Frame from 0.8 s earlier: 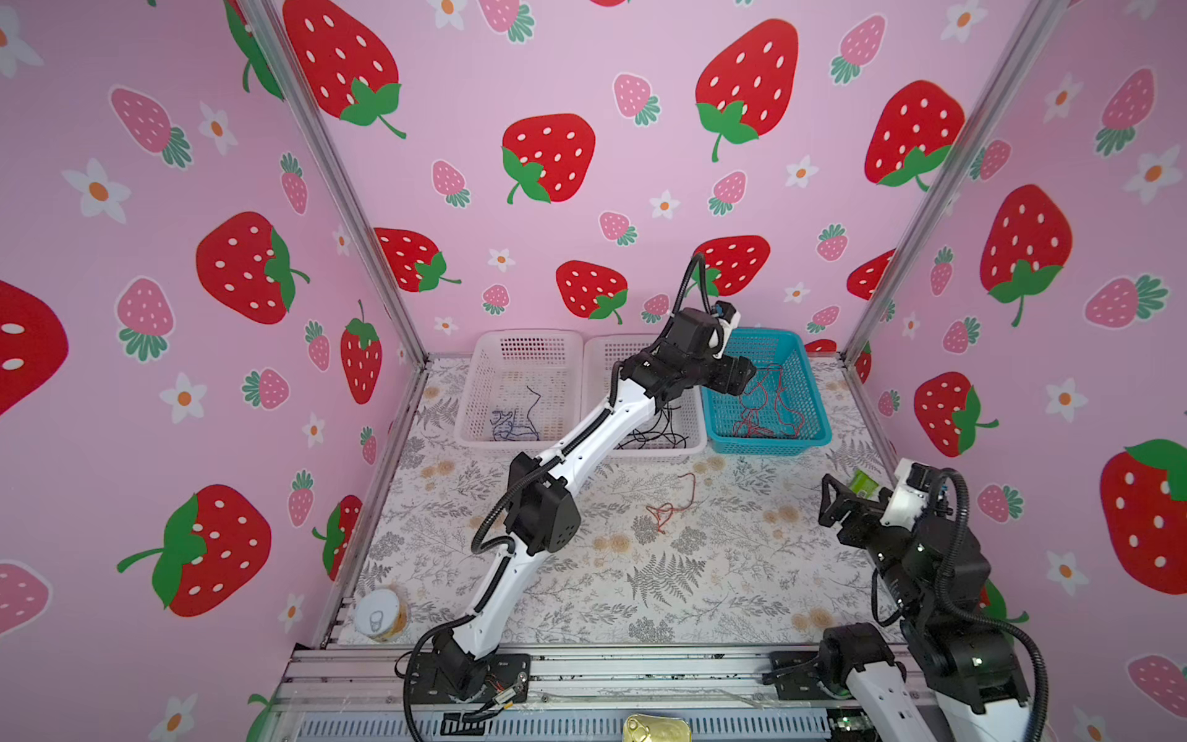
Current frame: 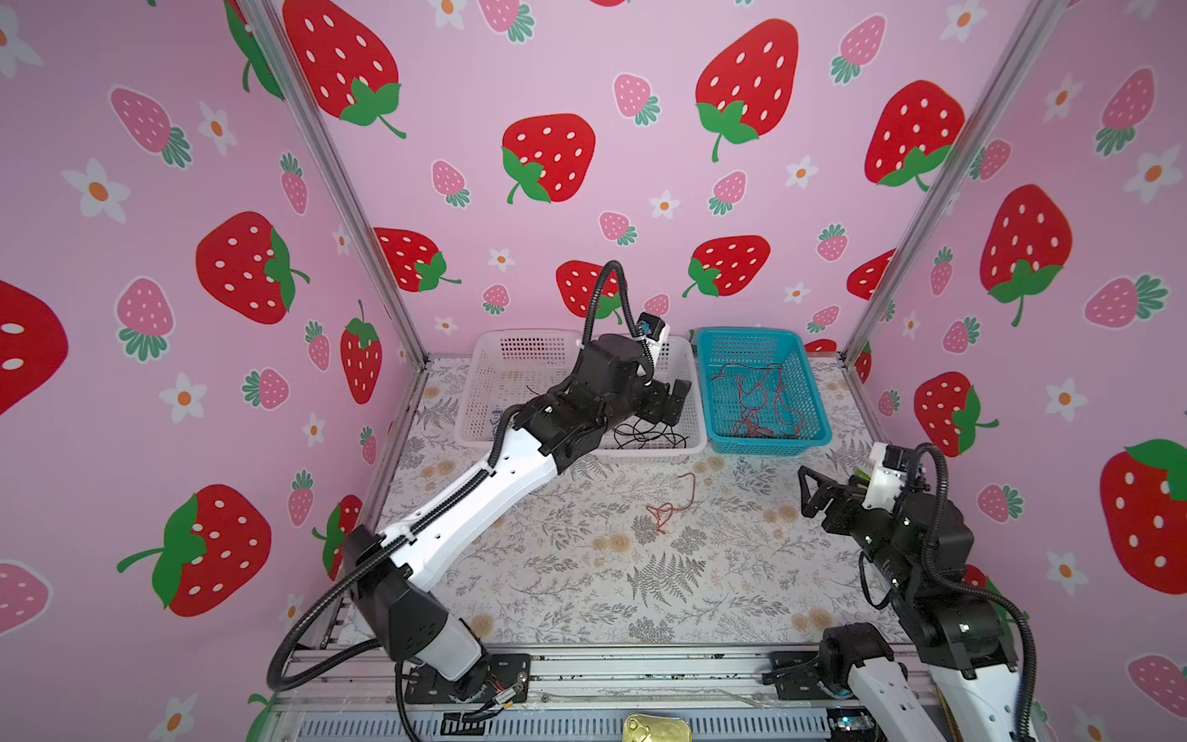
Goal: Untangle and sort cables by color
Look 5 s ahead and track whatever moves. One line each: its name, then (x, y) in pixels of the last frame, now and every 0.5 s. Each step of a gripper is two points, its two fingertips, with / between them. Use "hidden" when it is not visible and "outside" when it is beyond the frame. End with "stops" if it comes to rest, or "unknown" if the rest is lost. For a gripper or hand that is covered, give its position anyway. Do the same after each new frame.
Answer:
thin red cable: (671, 505) (671, 505) (671, 505) (671, 505) (671, 505) (671, 505) (685, 499) (720, 480) (756, 448) (776, 406) (776, 388)
robot's left gripper: (641, 365)/(690, 387) (549, 437)/(600, 454) (521, 473)/(572, 488) stops
robot's right gripper: (799, 470)/(846, 478) (776, 457)/(818, 467) (715, 473)/(754, 475) (656, 517)/(690, 507) (648, 520)/(666, 512) (650, 520)/(658, 517) (652, 513)/(654, 512) (677, 496)/(678, 495) (709, 460)/(712, 459) (737, 409)/(739, 408) (754, 382)/(756, 382)

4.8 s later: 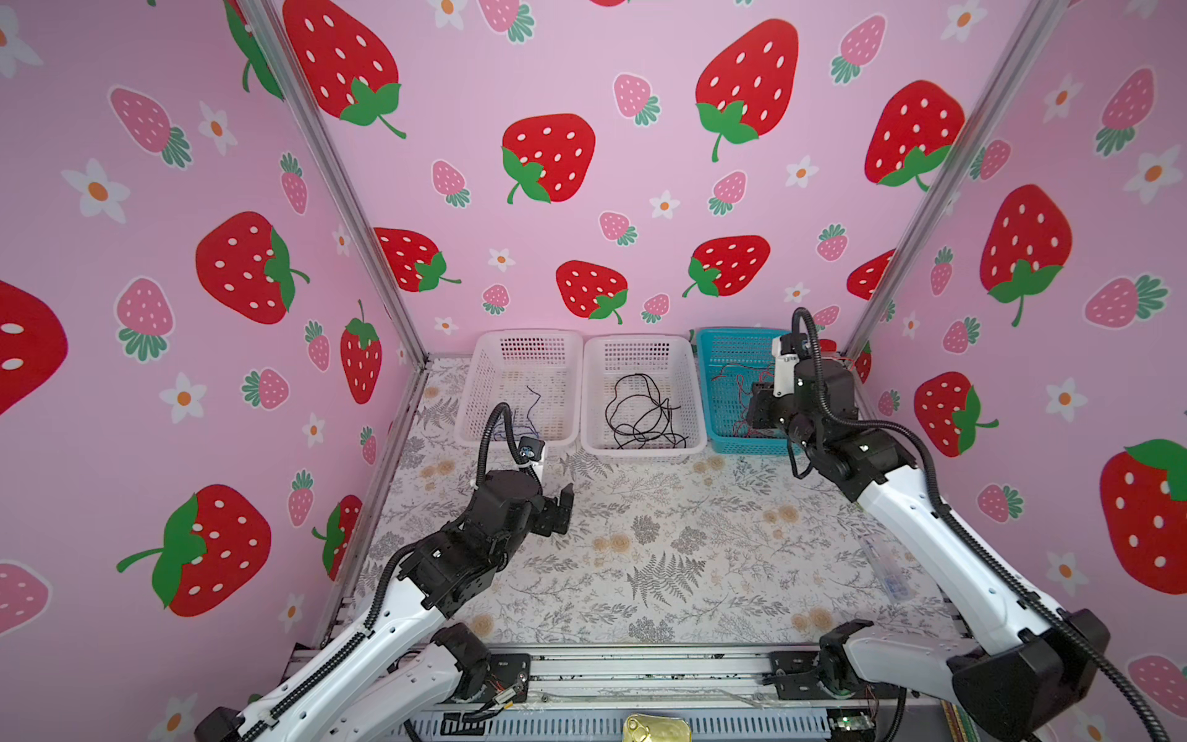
thin red cable: (781, 384) (770, 393) (759, 403) stops
robot's left gripper: (519, 473)/(570, 487) (520, 473)/(571, 488) (521, 473)/(572, 488) (522, 474)/(572, 488) (522, 474)/(573, 488) (524, 475)/(574, 489) (522, 476)/(573, 488) (519, 482)/(569, 494) (515, 485)/(565, 496) (492, 490)/(543, 496) (437, 489)/(487, 475)
robot's right gripper: (754, 386)/(756, 386) (745, 384)/(746, 384) (736, 395)/(737, 395) (730, 398)/(735, 400) (728, 391)/(746, 397) (750, 355)/(792, 365) (781, 418)/(829, 426) (792, 439)/(842, 450) (792, 449)/(842, 457) stops

